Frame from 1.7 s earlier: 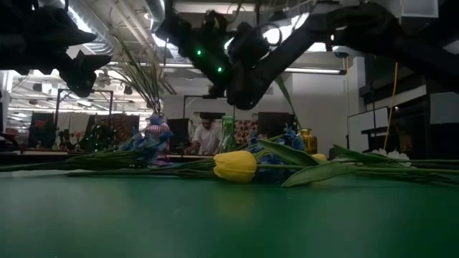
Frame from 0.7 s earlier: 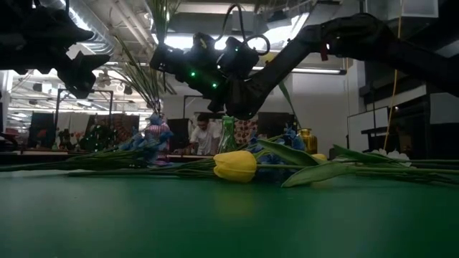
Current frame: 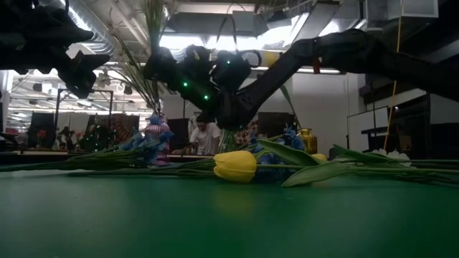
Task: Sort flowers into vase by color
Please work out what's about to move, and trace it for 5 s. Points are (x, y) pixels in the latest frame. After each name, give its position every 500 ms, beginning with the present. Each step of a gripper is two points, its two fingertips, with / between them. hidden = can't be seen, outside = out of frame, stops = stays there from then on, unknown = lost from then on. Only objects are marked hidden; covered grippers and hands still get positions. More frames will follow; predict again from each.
white flower bunch: (155, 43) (155, 47) (156, 49) (156, 50) (156, 51) (156, 51) (153, 50) (153, 55) (153, 60) (151, 64) (148, 72)
robot's right gripper: (157, 59)/(157, 59) (158, 67)/(159, 68) (157, 66)/(158, 66) (158, 67)/(158, 67) (158, 67)/(159, 68) (157, 63)/(158, 63) (153, 71)/(153, 71) (159, 64)/(159, 64) (157, 70)/(157, 70) (151, 77)/(152, 77) (149, 86)/(149, 86)

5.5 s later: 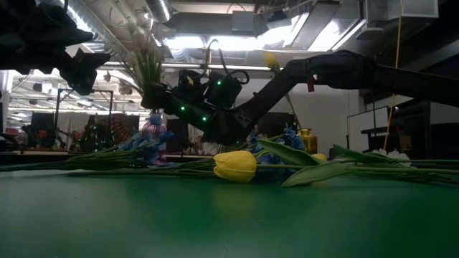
robot's right gripper: (145, 85)/(151, 87) (142, 84)/(149, 87) (135, 87)/(143, 89) (133, 94)/(140, 95) (130, 101)/(137, 102) (133, 105)/(141, 104) (133, 104)/(139, 104) (149, 98)/(154, 97) (154, 101)/(157, 99) (183, 98)/(183, 97) (283, 63)/(279, 65)

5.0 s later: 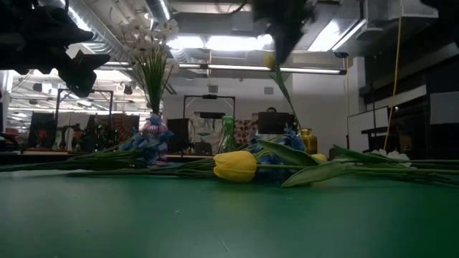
yellow tulip: (336, 168) (336, 168) (336, 168) (336, 168) (336, 168) (336, 168) (337, 169) (341, 169) (339, 169) (329, 171) (326, 171)
robot's right gripper: (283, 63)/(279, 65) (351, 41)/(351, 43) (428, 92)/(429, 97) outside outside (433, 173)/(445, 169) (445, 181)/(454, 172) (451, 170)/outside (418, 150)/(430, 141) (410, 172)/(422, 163) (396, 136)/(406, 128)

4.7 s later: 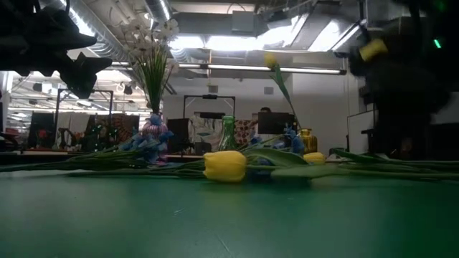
white flower bunch: (404, 164) (404, 164) (404, 164) (403, 164) (371, 134) (331, 90) (296, 22) (284, 5) hidden hidden hidden
yellow tulip: (376, 162) (376, 162) (376, 162) (374, 162) (339, 131) (301, 98) (285, 94) (284, 122) (282, 144) (280, 149) (280, 149)
blue flower bunch: (212, 162) (212, 162) (212, 162) (212, 162) (200, 160) (189, 158) stops
robot's right gripper: (369, 154)/(379, 152) (427, 156)/(437, 147) (441, 185)/(452, 177) (445, 193)/(448, 190) (419, 170)/(419, 170) (340, 95)/(341, 95) (308, 32)/(308, 32) (304, 8)/(305, 7) outside (274, 22)/(274, 21) (236, 13)/(236, 13)

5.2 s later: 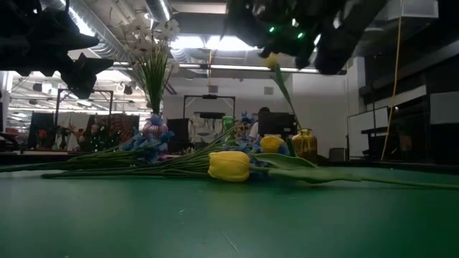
white flower bunch: (235, 4) (204, 26) (193, 44) (192, 46) (190, 46) (183, 46) (182, 56) (175, 69) (173, 77) stops
robot's right gripper: (224, 23)/(224, 23) (190, 41)/(190, 41) (180, 61)/(180, 61) (179, 66)/(179, 66) (177, 64)/(177, 64) (173, 69)/(173, 69) (171, 78)/(172, 79) (168, 92)/(169, 93) (163, 92)/(174, 97) (159, 100)/(170, 104) (155, 100)/(166, 104)

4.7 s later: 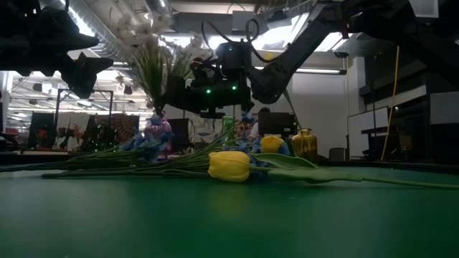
white flower bunch: (174, 85) (169, 77) (165, 73) (164, 72) (162, 72) (161, 72) (162, 72) (162, 73) (160, 75) (156, 78) (156, 78)
robot's right gripper: (158, 100)/(169, 104) (156, 99)/(166, 103) (160, 94)/(169, 97) (161, 88)/(168, 91) (165, 92)/(165, 92) (165, 96)/(166, 96) (163, 94)/(169, 95) (164, 86)/(165, 86) (162, 91)/(163, 91) (161, 87)/(164, 88) (157, 97)/(167, 100)

